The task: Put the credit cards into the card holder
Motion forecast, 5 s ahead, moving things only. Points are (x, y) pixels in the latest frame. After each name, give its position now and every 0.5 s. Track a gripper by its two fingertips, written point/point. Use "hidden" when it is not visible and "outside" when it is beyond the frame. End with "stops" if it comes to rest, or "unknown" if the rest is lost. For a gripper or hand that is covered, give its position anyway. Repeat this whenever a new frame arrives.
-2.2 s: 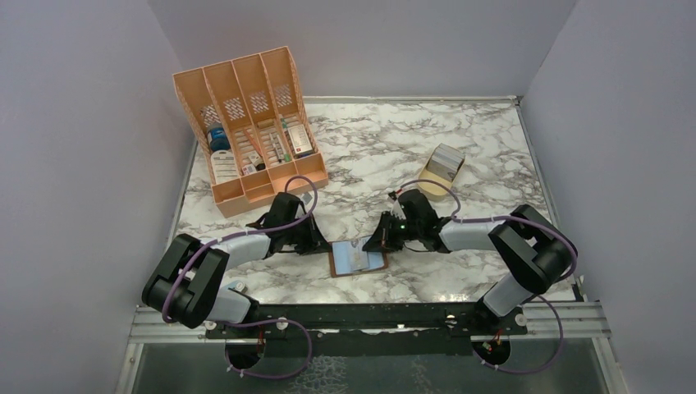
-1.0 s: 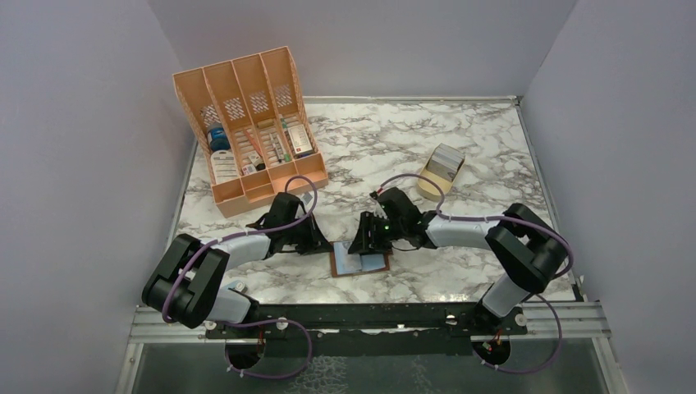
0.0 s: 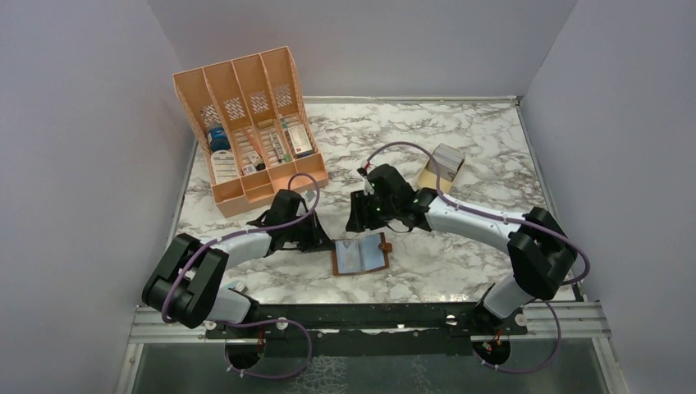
robot's right gripper: (348, 227)/(359, 225) (375, 168)/(388, 161) (425, 154)/(438, 147) (434, 161)/(445, 151) (443, 164)/(451, 156) (446, 161)/(450, 157) (441, 162)/(449, 155) (440, 164)/(449, 154) (445, 159)/(450, 154) (445, 159)/(446, 158) (439, 161)/(441, 160)

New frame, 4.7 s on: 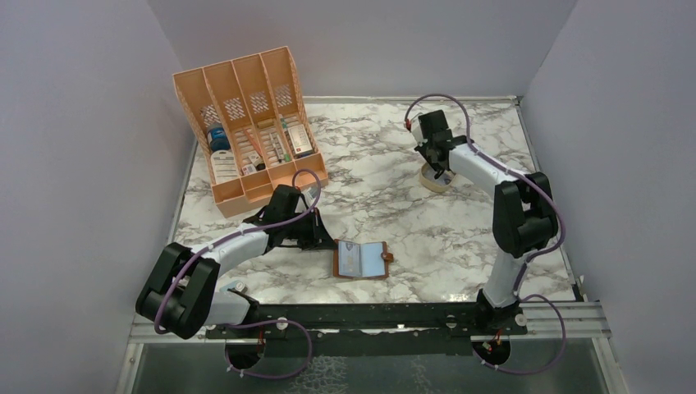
grey card with black stripe: hidden (428, 164) (393, 202) (377, 222) (367, 230) (364, 233) (360, 236) (355, 241) (351, 248) (350, 254) (350, 258)
robot's left gripper: (336, 246)/(337, 246) (324, 242)/(340, 236) (329, 221)/(345, 217) (344, 212)/(353, 210) (349, 213)/(356, 211) (348, 215)/(355, 212) (349, 216)/(351, 215) (349, 222)/(349, 222) (341, 234)/(341, 234) (341, 239)/(341, 239) (344, 240)/(344, 240)
robot's right gripper: (443, 162)/(444, 161) (434, 158)/(436, 157) (398, 199)/(398, 198) (385, 219)/(385, 219) (375, 226)/(375, 225) (370, 229)/(370, 229) (367, 228)/(367, 228) (363, 232)/(364, 232) (365, 248)/(370, 247) (367, 249)/(373, 248) (376, 256)/(381, 254)

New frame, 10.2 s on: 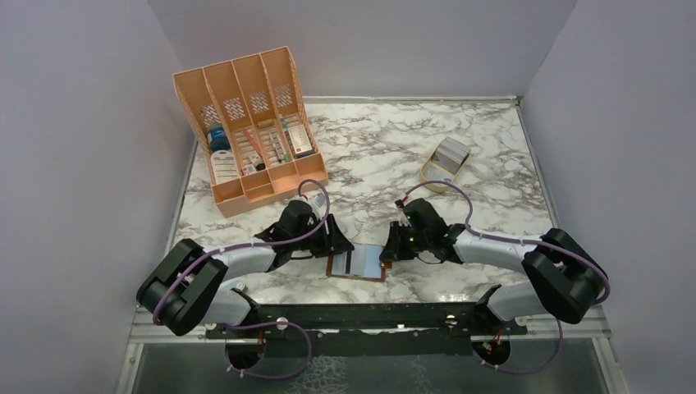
robot's left gripper: (343, 250)/(353, 247) (354, 253)/(363, 251) (351, 254)/(361, 252) (346, 260)/(357, 258) (347, 260)/(358, 258) (351, 263)/(361, 260) (355, 265)/(356, 264) (351, 261)/(351, 261) (349, 260)/(349, 259) (347, 257)/(347, 257) (344, 255)/(344, 255)
robot's right gripper: (380, 257)/(383, 257) (379, 257)/(382, 257) (380, 257)/(382, 257) (374, 246)/(378, 246) (369, 260)/(376, 260) (367, 261)/(376, 263) (367, 261)/(375, 262) (373, 260)/(381, 262) (382, 267)/(388, 268) (385, 270)/(387, 271) (382, 274)/(384, 274)

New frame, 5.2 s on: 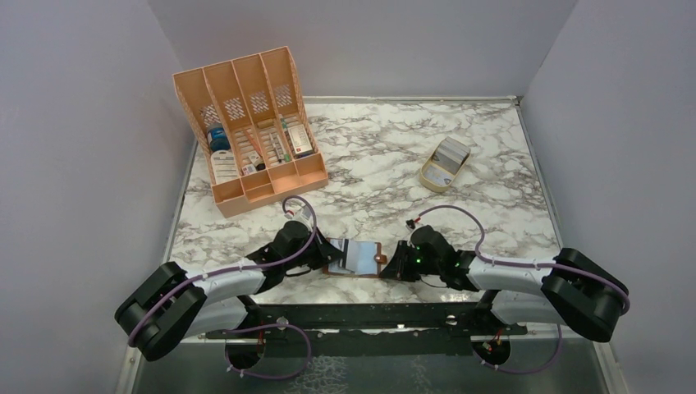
robot's left gripper: (343, 253)/(343, 253) (343, 252)/(343, 252) (343, 252)/(343, 252) (344, 252)/(344, 252) (345, 256)/(347, 255) (345, 255)/(354, 251) (346, 255)/(356, 251) (353, 256)/(364, 253) (348, 255)/(363, 251) (344, 252)/(361, 247) (338, 251)/(357, 245)
robot's right gripper: (380, 274)/(382, 275) (374, 265)/(379, 266) (374, 267)/(377, 267) (372, 267)/(375, 268) (372, 267)/(375, 268) (372, 257)/(376, 257) (373, 260)/(377, 260) (375, 260)/(379, 261) (378, 257)/(382, 257) (378, 255)/(381, 255) (368, 245)/(377, 245)

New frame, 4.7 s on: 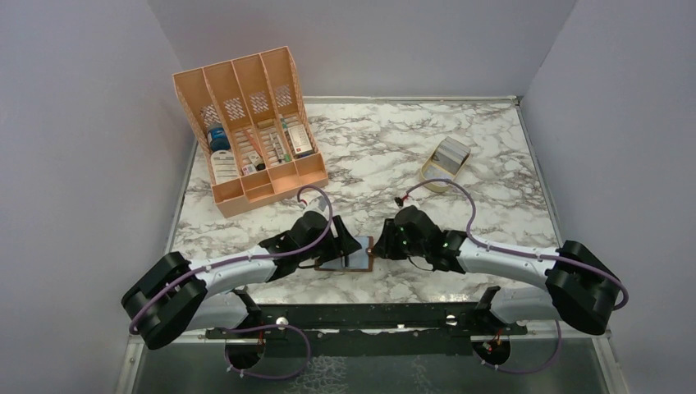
brown card holder with blue sleeves: (344, 254) (344, 254) (343, 254) (343, 254) (343, 254) (345, 254) (346, 254) (351, 253) (354, 251) stops
grey card with black stripe: (352, 254) (353, 254) (355, 254) (356, 254) (357, 254) (359, 254) (361, 254) (364, 251) (367, 249) stops
pale printed credit card: (333, 254) (333, 254) (332, 254) (332, 254) (332, 253) (334, 253) (335, 253) (339, 254) (343, 253) stops
robot's left gripper: (342, 251)/(359, 245) (339, 250)/(358, 244) (345, 248)/(362, 243) (350, 248)/(362, 244) (336, 239)/(352, 232) (315, 244)/(333, 237) (318, 250)/(331, 246) (324, 252)/(332, 249) (330, 254)/(338, 251) (327, 250)/(340, 246) (338, 247)/(343, 246)
robot's right gripper: (373, 249)/(380, 249) (370, 247)/(377, 247) (372, 250)/(377, 250) (372, 250)/(376, 249) (369, 245)/(379, 244) (357, 256)/(369, 257) (357, 258)/(369, 259) (359, 254)/(372, 255) (362, 250)/(376, 252) stops

